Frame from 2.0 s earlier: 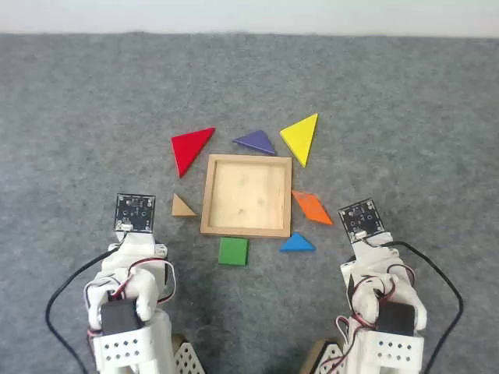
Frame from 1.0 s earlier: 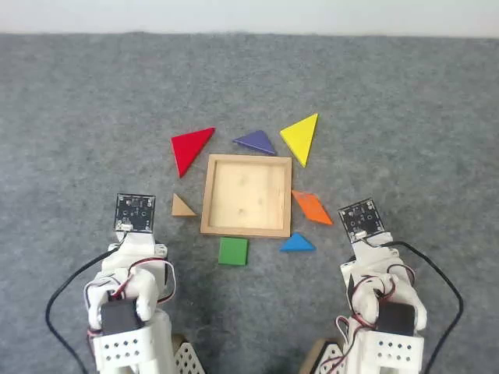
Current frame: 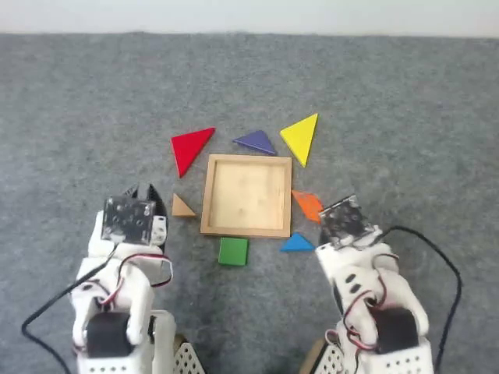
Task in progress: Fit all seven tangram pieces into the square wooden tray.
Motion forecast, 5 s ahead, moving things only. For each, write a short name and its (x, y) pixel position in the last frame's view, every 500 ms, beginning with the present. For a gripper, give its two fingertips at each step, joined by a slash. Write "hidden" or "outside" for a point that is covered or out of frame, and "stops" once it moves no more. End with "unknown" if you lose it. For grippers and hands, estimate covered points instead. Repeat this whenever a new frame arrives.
red large triangle: (189, 149) (189, 149) (186, 146) (182, 142) (179, 143) stops
left gripper: (150, 184)/(139, 184) (176, 160)/(154, 150) (184, 156)/(161, 142) (191, 151)/(168, 135) (192, 152)/(169, 135) (190, 154)/(167, 136) (188, 156)/(166, 136) (189, 156)/(168, 136) (185, 157)/(165, 135) stops
right gripper: (325, 218)/(331, 216) (306, 218)/(311, 215) stops

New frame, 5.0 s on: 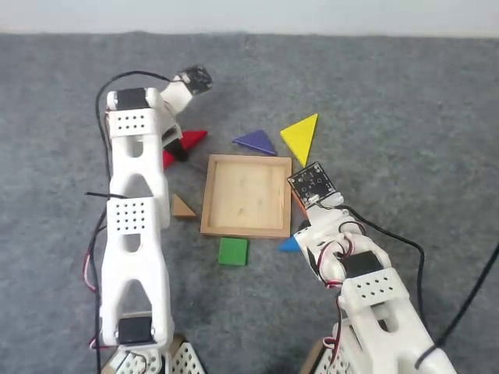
red large triangle: (177, 145) (177, 145) (170, 143) (170, 143) (170, 143) (170, 155) (166, 192) (164, 213) stops
tan small triangle: (181, 208) (181, 207) (181, 207) (181, 207) (181, 207) (181, 207) (182, 219) (182, 227) stops
left gripper: (184, 161)/(161, 134) (172, 159)/(162, 131) (162, 155)/(156, 129) (154, 165)/(138, 142) (161, 131)/(140, 129) (166, 137)/(150, 138) (167, 175)/(154, 173) (163, 202)/(153, 194) (158, 213)/(150, 195) (154, 223)/(148, 196) (158, 225)/(150, 196)
right gripper: (306, 220)/(312, 217) (306, 220)/(312, 217) (306, 220)/(312, 217) (306, 220)/(312, 217) (306, 220)/(312, 217) (307, 220)/(312, 217) (310, 219)/(316, 216) (314, 220)/(320, 217) (317, 223)/(322, 220) (319, 226)/(325, 223) (320, 228)/(326, 224)

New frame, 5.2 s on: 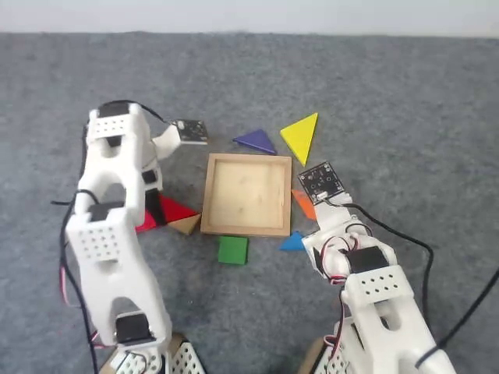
left gripper: (161, 224)/(153, 196) (156, 218)/(148, 195) (158, 232)/(146, 200) (159, 245)/(145, 206) (165, 243)/(147, 204) (171, 236)/(150, 199) (157, 250)/(148, 204) (159, 244)/(148, 202) (168, 233)/(151, 197) (163, 235)/(147, 198) (163, 235)/(147, 198)
right gripper: (320, 228)/(326, 224) (320, 228)/(326, 224) (317, 227)/(322, 224) (313, 226)/(318, 223) (302, 229)/(307, 225) (290, 232)/(295, 228) (290, 232)/(295, 228) (290, 232)/(295, 228) (291, 232)/(295, 228) stops

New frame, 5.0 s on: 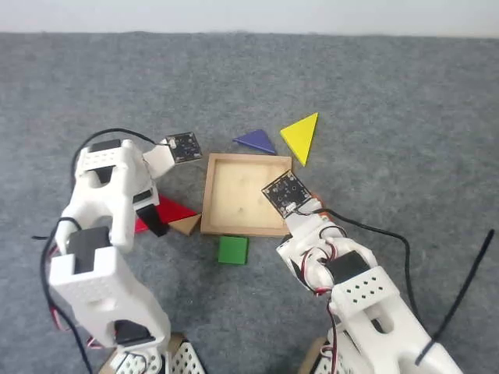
red large triangle: (164, 213) (163, 212) (163, 210) (162, 210) (162, 210) (162, 210) (162, 210) (162, 209) (161, 206) stops
left gripper: (163, 235)/(147, 198) (161, 234)/(148, 197) (158, 232)/(149, 196) (157, 235)/(148, 196) (158, 237)/(150, 196) (160, 235)/(152, 196) (160, 231)/(152, 194) (160, 228)/(151, 193) (157, 226)/(150, 191) (154, 223)/(147, 189) (160, 223)/(153, 188)

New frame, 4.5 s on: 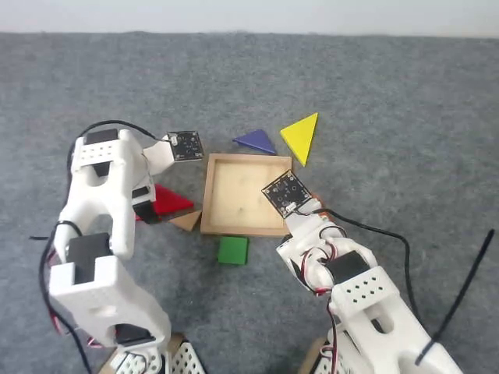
red large triangle: (161, 203) (162, 203) (162, 204) (162, 205) (161, 207) (160, 197) (191, 198) (231, 201) (234, 194) stops
left gripper: (154, 223)/(147, 189) (160, 223)/(153, 188) (164, 223)/(156, 188) (162, 223)/(156, 189) (159, 223)/(154, 190) (156, 213)/(152, 180) (184, 211)/(188, 180) (219, 211)/(233, 182) (224, 194)/(236, 168) (155, 163)/(153, 151) (129, 192)/(119, 189)
right gripper: (294, 231)/(299, 227) (294, 231)/(299, 227) (294, 231)/(299, 227) (294, 231)/(299, 227) (294, 231)/(299, 227) (294, 231)/(299, 227) (325, 219)/(330, 216) (363, 204)/(370, 203) (359, 203)/(365, 202) (336, 204)/(341, 201) (279, 199)/(284, 195)

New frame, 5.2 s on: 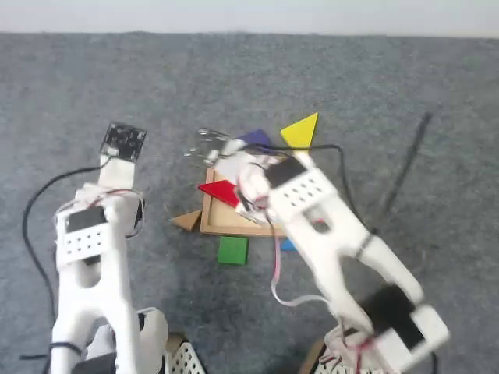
red large triangle: (234, 194) (237, 192) (240, 189) (247, 192) (250, 194) (250, 195) (246, 196) (238, 196) (230, 196) (221, 195) (213, 193)
tan small triangle: (186, 221) (186, 221) (186, 221) (184, 221) (184, 221) (184, 221) (184, 221) (184, 221) (184, 221) (180, 220) (175, 220)
square wooden tray: (248, 195) (247, 195) (246, 195) (244, 195) (244, 195) (244, 195) (244, 195) (243, 196) (243, 196) (238, 196) (233, 195)
left gripper: (137, 218)/(125, 215) (116, 223)/(104, 223) (95, 228)/(83, 231) (97, 227)/(85, 230) (98, 226)/(86, 230) (98, 226)/(87, 230) (99, 225)/(88, 229) (101, 225)/(90, 228) stops
right gripper: (252, 196)/(256, 191) (237, 194)/(240, 188) (221, 191)/(224, 185) (227, 169)/(231, 165) (252, 165)/(255, 160) (272, 191)/(273, 185) (271, 204)/(272, 198) (263, 201)/(263, 195) (254, 198)/(255, 192) (251, 195)/(252, 189) (250, 192)/(251, 186)

